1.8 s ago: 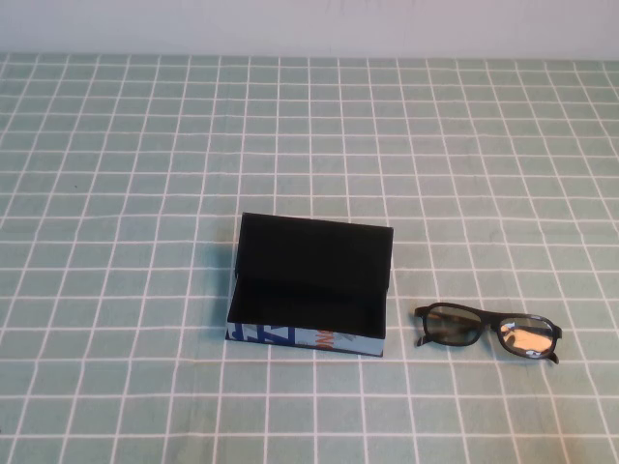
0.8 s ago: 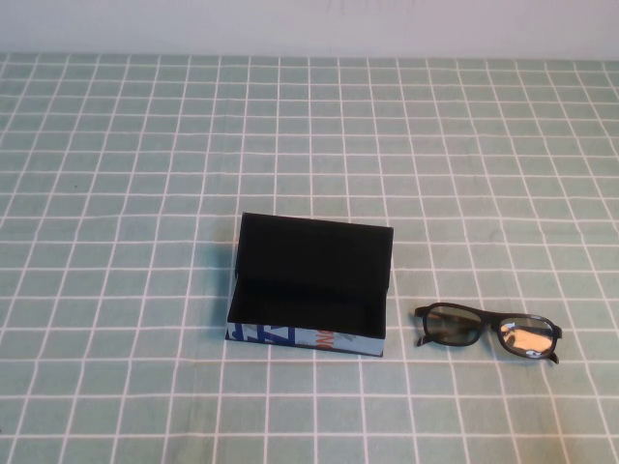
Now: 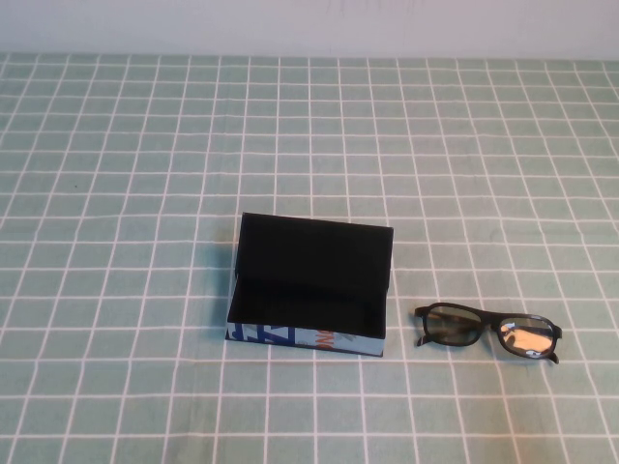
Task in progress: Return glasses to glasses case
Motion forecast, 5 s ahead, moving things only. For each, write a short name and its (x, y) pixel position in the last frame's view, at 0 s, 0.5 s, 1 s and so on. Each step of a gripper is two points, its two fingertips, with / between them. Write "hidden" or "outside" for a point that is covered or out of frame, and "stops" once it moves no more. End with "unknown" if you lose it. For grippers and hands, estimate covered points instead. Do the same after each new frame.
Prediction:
black sunglasses: (488, 332) (488, 332) (488, 332) (488, 332) (488, 332) (488, 332) (488, 332) (488, 332) (489, 331) (489, 331) (477, 288)
robot's right gripper: outside outside outside outside outside outside (536, 288)/(536, 288) (500, 277)/(500, 274) (477, 310)/(491, 288) (464, 325)/(476, 311) (467, 319)/(468, 318)

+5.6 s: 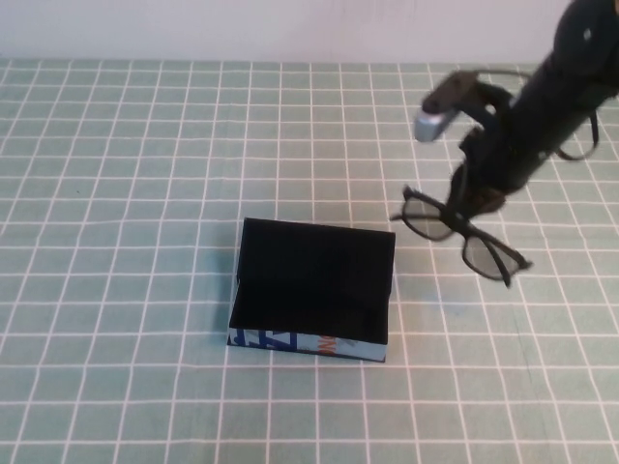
black sunglasses: (461, 236) (352, 253) (309, 280) (309, 299) (309, 306) stops
robot's left gripper: outside outside outside outside outside outside outside (146, 288)/(147, 288) (186, 359)/(186, 359) (257, 349)/(257, 349) (273, 349)/(273, 350)
robot's right gripper: (445, 222)/(445, 221) (306, 210)/(306, 208) (291, 278)/(291, 277) (294, 296)/(298, 281) (296, 207)/(296, 205) (346, 61)/(346, 61) outside (481, 101)/(481, 101) (409, 171)/(409, 171) (385, 177)/(385, 177) (371, 191)/(371, 191)

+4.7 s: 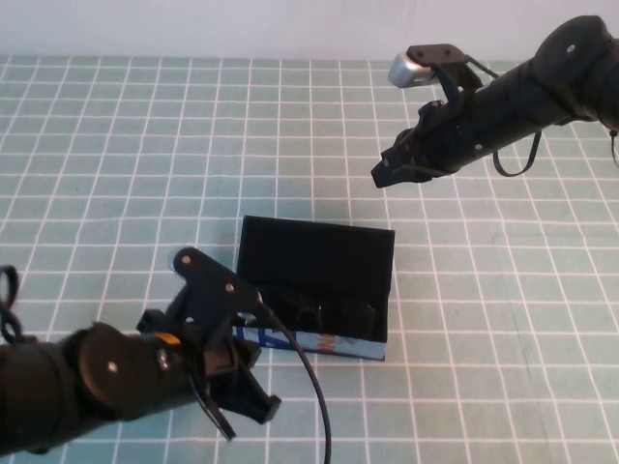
black and blue glasses case: (310, 284) (310, 284) (310, 284) (310, 284) (311, 285) (311, 292) (308, 312) stops
robot's left gripper: (260, 352)/(260, 352) (275, 354)/(276, 354) (278, 358)/(278, 358) (278, 357)/(279, 357) (278, 357)/(279, 357) (278, 357)/(279, 357) (278, 357)/(279, 357) (298, 377)/(298, 377) (155, 367)/(155, 367) outside outside
robot's right gripper: (375, 179)/(375, 179) (370, 199)/(370, 199) (362, 207)/(362, 207) (356, 207)/(356, 207) (329, 218)/(330, 218) (320, 225)/(320, 225) (281, 277)/(281, 277) (287, 291)/(287, 291) (298, 191)/(298, 191) (440, 53)/(440, 53) outside

